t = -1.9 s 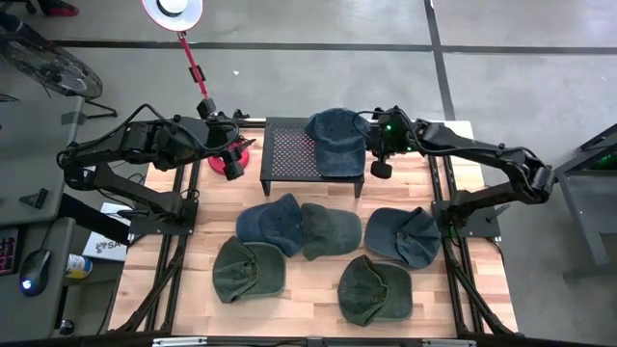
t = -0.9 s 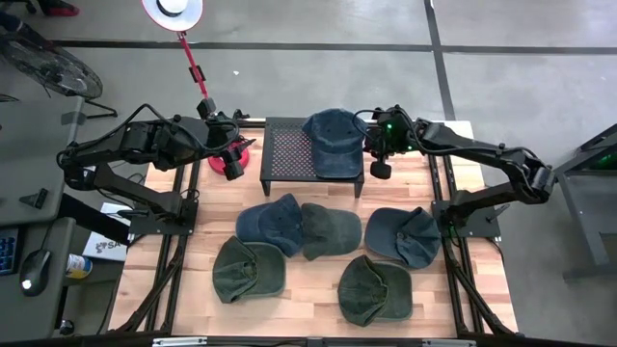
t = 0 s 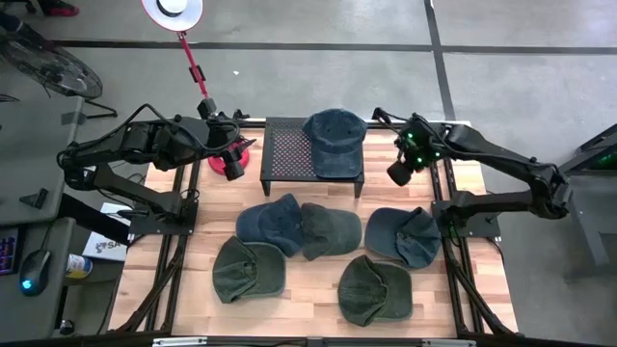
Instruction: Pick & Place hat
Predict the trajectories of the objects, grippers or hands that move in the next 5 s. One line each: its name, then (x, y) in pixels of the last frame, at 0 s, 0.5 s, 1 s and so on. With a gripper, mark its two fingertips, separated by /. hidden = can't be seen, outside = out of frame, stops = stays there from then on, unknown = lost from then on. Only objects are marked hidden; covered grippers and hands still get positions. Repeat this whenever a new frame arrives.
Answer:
robot's left gripper: (249, 123)/(256, 139) (248, 127)/(254, 143) (248, 128)/(254, 144) (248, 130)/(254, 146) (249, 132)/(254, 148) (249, 132)/(254, 148) (246, 137)/(250, 153) (246, 141)/(250, 157) stops
robot's right gripper: (391, 175)/(397, 171) (386, 220)/(390, 213) (407, 213)/(418, 211) (424, 222)/(433, 216) (416, 228)/(424, 221) (419, 219)/(429, 214) (390, 224)/(398, 221) (364, 247)/(370, 241) (362, 258)/(365, 250) (366, 264)/(366, 254) (360, 269)/(362, 259)

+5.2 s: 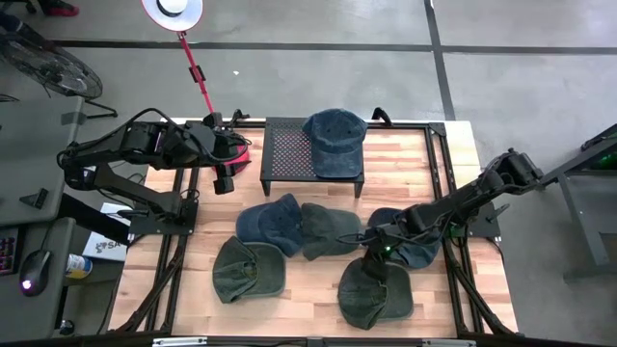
dark green cap: (374, 293) (374, 293) (374, 294) (374, 297) (366, 286) (354, 261) (350, 250) (375, 238) (393, 239) (401, 239) (402, 236)
robot's left gripper: (248, 145)/(251, 161) (248, 145)/(251, 161) (248, 145)/(251, 161) (248, 145)/(251, 161) (248, 145)/(251, 161) (255, 145)/(258, 162) (279, 145)/(282, 162) (303, 150)/(306, 167) (325, 156)/(325, 174) (345, 176)/(342, 192) (349, 179)/(345, 194)
robot's right gripper: (360, 270)/(362, 261) (352, 275)/(358, 262) (349, 275)/(354, 267) (352, 272)/(352, 271) (350, 266)/(350, 266) (355, 245)/(355, 245) (367, 225)/(367, 224) (386, 211)/(386, 211) (413, 216)/(413, 215) (423, 223)/(422, 222) (421, 215)/(421, 215)

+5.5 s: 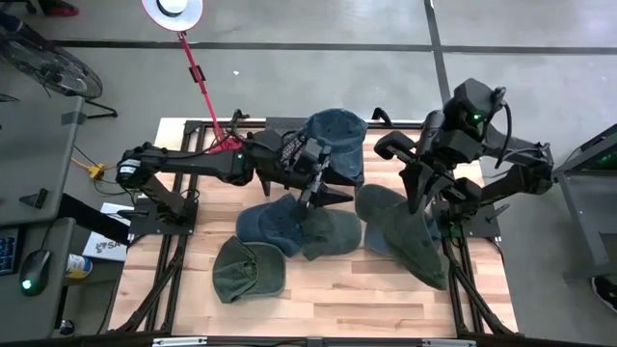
dark green cap: (404, 233) (399, 230) (403, 209) (407, 202) (401, 168) (389, 141) (389, 142) (391, 143) (387, 136) (373, 126) (367, 146)
robot's left gripper: (358, 188)/(354, 201) (360, 196)/(355, 210) (356, 207)/(355, 208) (356, 204)/(356, 204) (353, 170)/(352, 171) (334, 160)/(333, 160) (336, 160)/(335, 160) (338, 160)/(338, 161) (343, 157)/(342, 161) (356, 149)/(355, 170) (317, 141)/(319, 163)
robot's right gripper: (416, 212)/(416, 212) (410, 206)/(410, 206) (405, 202)/(405, 202) (417, 160)/(407, 147) (461, 123)/(454, 97) (407, 139)/(396, 118) (383, 161)/(369, 140) (374, 161)/(366, 149) (373, 158)/(373, 158) (369, 157)/(368, 156) (374, 165)/(374, 165)

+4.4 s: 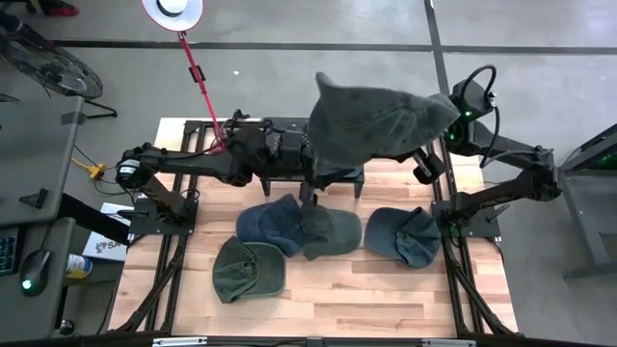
dark green cap: (374, 122) (370, 142) (356, 163) (349, 177) (340, 187) (328, 192) (324, 189) (325, 191) (312, 184) (284, 163) (284, 157)
robot's left gripper: (357, 148)/(356, 168) (324, 141)/(325, 162) (308, 142)/(310, 163) (305, 166)/(302, 186) (304, 174)/(299, 194) (298, 188)/(291, 207) (297, 189)/(291, 206) (296, 191)/(296, 193) (293, 190)/(292, 192) (270, 170)/(269, 172) (270, 153)/(270, 155)
robot's right gripper: (370, 154)/(370, 154) (374, 162)/(374, 162) (372, 183)/(372, 183) (378, 192)/(378, 192) (373, 205)/(373, 205) (356, 204)/(356, 204) (352, 199)/(352, 199) (352, 199)/(352, 199) (352, 202)/(351, 196) (354, 195)/(353, 188) (350, 187)/(350, 180)

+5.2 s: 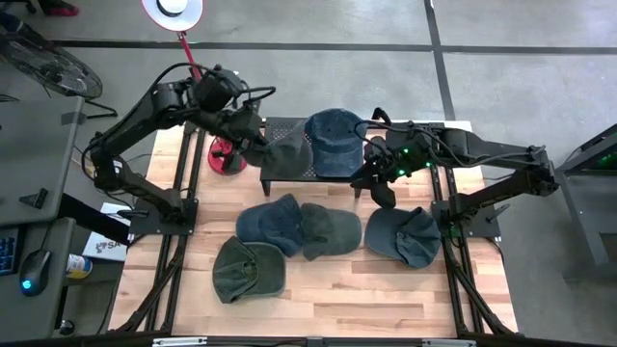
dark green cap: (284, 154) (282, 155) (282, 150) (283, 148) (293, 141) (295, 140) (297, 141) (292, 145) stops
robot's left gripper: (271, 150)/(271, 152) (279, 133)/(278, 135) (287, 124)/(286, 125) (288, 118)/(288, 120) (297, 112)/(296, 114) (299, 116)/(298, 118) (298, 121)/(298, 123) (289, 122)/(289, 124) (295, 118)/(295, 121) (299, 97)/(299, 115) (298, 78)/(302, 99)
robot's right gripper: (350, 185)/(350, 178) (349, 180)/(350, 173) (349, 176)/(350, 169) (349, 174)/(350, 167) (349, 168)/(351, 161) (349, 167)/(352, 160) (350, 162)/(353, 156) (353, 161)/(356, 155) (353, 160)/(356, 154) (353, 161)/(356, 155) (386, 169)/(391, 164)

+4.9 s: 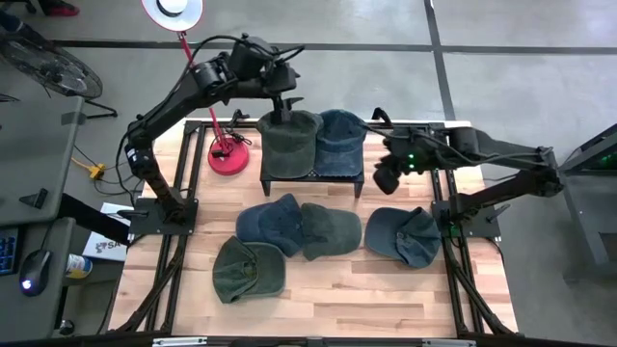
blue denim cap: (404, 236) (404, 236) (404, 236) (404, 236) (403, 237) (402, 238) (399, 250) (380, 216) (379, 178) (412, 112) (470, 101)
robot's left gripper: (300, 77)/(303, 98) (293, 94)/(295, 114) (295, 100)/(296, 121) (294, 106)/(294, 126) (288, 113)/(287, 133) (286, 115)/(285, 134) (286, 115)/(286, 134) (291, 121)/(291, 140) (318, 126)/(319, 147) (344, 119)/(346, 142) (374, 119)/(371, 143)
robot's right gripper: (376, 166)/(380, 161) (403, 190)/(409, 186) (399, 232)/(403, 226) (391, 257)/(395, 245) (386, 268)/(391, 252) (392, 261)/(398, 248) (394, 264)/(394, 263) (385, 238)/(385, 237) (384, 189)/(385, 188) (416, 152)/(416, 151) (459, 150)/(460, 149)

